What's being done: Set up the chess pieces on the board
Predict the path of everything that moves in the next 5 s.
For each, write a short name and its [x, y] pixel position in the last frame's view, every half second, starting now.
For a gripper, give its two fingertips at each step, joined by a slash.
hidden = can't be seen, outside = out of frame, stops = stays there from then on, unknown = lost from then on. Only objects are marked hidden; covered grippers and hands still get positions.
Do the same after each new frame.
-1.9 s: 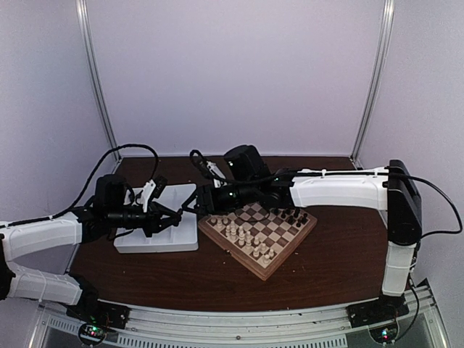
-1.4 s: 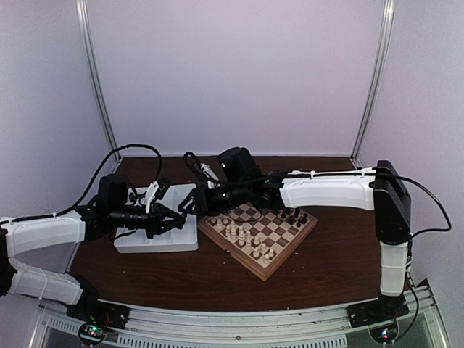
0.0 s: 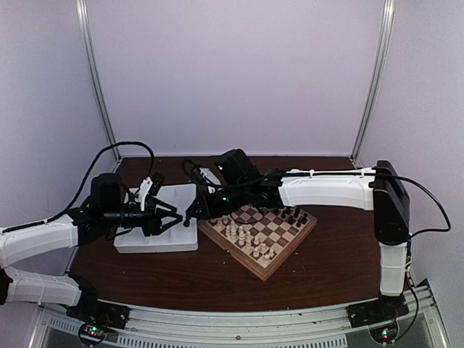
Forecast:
tall dark chess piece: [187, 220] [234, 193] [277, 188] [285, 188] [283, 194] [282, 199] stops
robot's right gripper: [189, 213]/[191, 212] [242, 172]/[245, 172] [277, 180]/[280, 179] [285, 182]/[287, 181] [283, 189]/[285, 189] [282, 195]/[285, 195] [281, 196]/[283, 196] [279, 197]/[285, 196] [279, 197]/[286, 196] [280, 198]/[285, 198] [281, 199]/[285, 199]

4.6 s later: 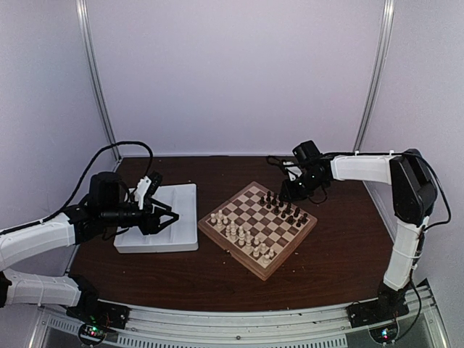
robot's left gripper: [171, 209]/[178, 217] [171, 207]/[178, 215] [171, 207]/[179, 215] [171, 207]/[179, 215] [168, 204]/[176, 211] [136, 194]/[146, 194] [130, 187]/[136, 187] [131, 190]/[137, 190] [130, 195]/[137, 196] [132, 200]/[137, 201] [130, 201]/[139, 202]
robot's right gripper: [281, 199]/[285, 198] [281, 199]/[285, 199] [282, 200]/[285, 199] [282, 200]/[286, 199] [278, 199]/[294, 196] [284, 174]/[300, 170] stops

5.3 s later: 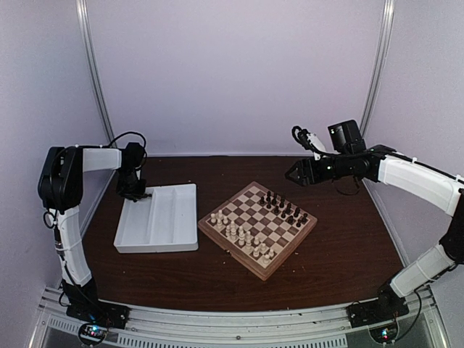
dark chess pawn: [135, 199] [135, 199] [139, 202] [166, 196] [191, 182] [207, 166] [215, 155] [220, 160] stops
short dark chess piece: hidden hidden [138, 198] [163, 191] [186, 179] [199, 163] [206, 152] [210, 156] [212, 157] stops
robot's left gripper: [131, 198]/[138, 199] [134, 195]/[137, 196] [137, 195]/[140, 195] [162, 189]/[165, 189] [186, 177]/[188, 176] [205, 162]/[207, 160] [202, 149]/[203, 146] [207, 154]/[207, 151] [209, 154]/[209, 151] stops
robot's right gripper: [286, 176]/[301, 173] [285, 176]/[300, 173] [285, 177]/[300, 173] [285, 177]/[298, 174] [259, 187]/[269, 184] [234, 177]/[241, 169] [228, 172]/[235, 162] [223, 171]/[229, 162] [223, 170]/[228, 162] [221, 169]/[226, 161] [221, 166]/[223, 163]

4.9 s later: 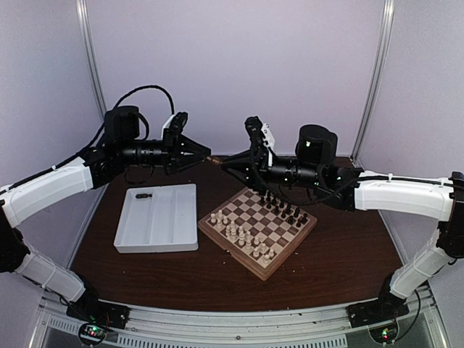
dark chess pawn: [221, 162] [221, 164] [230, 170] hidden hidden hidden hidden [260, 213] stops
short dark chess piece: [212, 159] [212, 160] [202, 158] [176, 174] [165, 183] [168, 188] stops
robot's left gripper: [210, 156]/[210, 153] [210, 156]/[210, 153] [199, 155]/[200, 152] [165, 173]/[168, 172] [162, 178]/[165, 177] [166, 183]/[169, 182] [168, 184]/[171, 184] [168, 184]/[171, 184] [168, 184]/[171, 183] stops
robot's right gripper: [221, 167]/[223, 163] [222, 166]/[223, 164] [231, 174]/[233, 172] [257, 195]/[259, 194] [270, 206]/[271, 204] [262, 208]/[264, 206] [263, 212]/[265, 210] [260, 216]/[265, 209] [260, 209]/[267, 201] [257, 199]/[265, 195] [255, 206]/[262, 202]

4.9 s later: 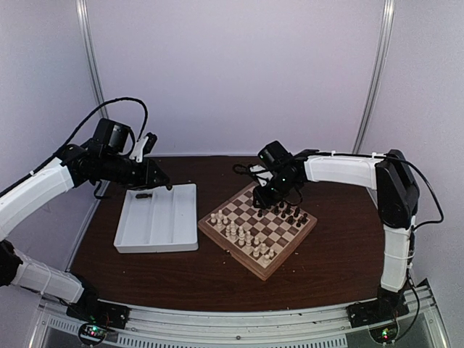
dark chess pawn: [260, 213] [260, 213] [260, 213] [259, 212] [254, 204] [252, 198] stops
short dark chess piece: [168, 186] [169, 187] [169, 187] [169, 187] [169, 187] [170, 188] [171, 189] [172, 190] [172, 190] [172, 190] [183, 194]
robot's left gripper: [165, 181]/[168, 180] [166, 182]/[169, 181] [166, 182]/[169, 181] [166, 182]/[169, 181] [166, 182]/[169, 181] [167, 183]/[170, 182] [169, 184]/[171, 183] [169, 185]/[172, 184] [169, 185]/[172, 184] [169, 185]/[172, 184] [175, 187]/[178, 186]
robot's right gripper: [255, 205]/[262, 202] [256, 210]/[262, 207] [258, 211]/[262, 209] [260, 211]/[261, 210] [253, 199]/[255, 199] [253, 196]/[254, 195] [255, 192]/[257, 191] [256, 194]/[258, 193] [252, 195]/[261, 191] [249, 183]/[259, 179] [245, 185]/[255, 186]

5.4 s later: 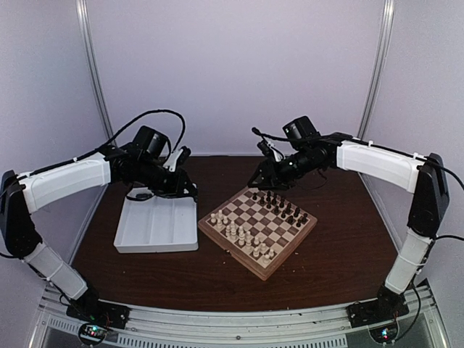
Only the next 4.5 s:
short dark chess piece: [195, 198] [226, 200] [253, 204] [252, 217] stops
robot's left gripper: [194, 194]/[197, 194] [226, 192]/[229, 192] [253, 200]/[256, 201] [253, 214]/[256, 216] [250, 216]/[255, 219] [244, 198]/[256, 205] [186, 169]/[200, 173] [150, 179]/[164, 181] [162, 187]/[174, 188] [182, 191]/[191, 192]
robot's right gripper: [250, 185]/[259, 188] [280, 193]/[291, 191] [296, 198]/[308, 195] [300, 198]/[312, 195] [300, 197]/[312, 194] [298, 197]/[309, 195] [274, 204]/[285, 199] [250, 216]/[261, 210] [250, 215]/[261, 209] [254, 213]/[264, 207]

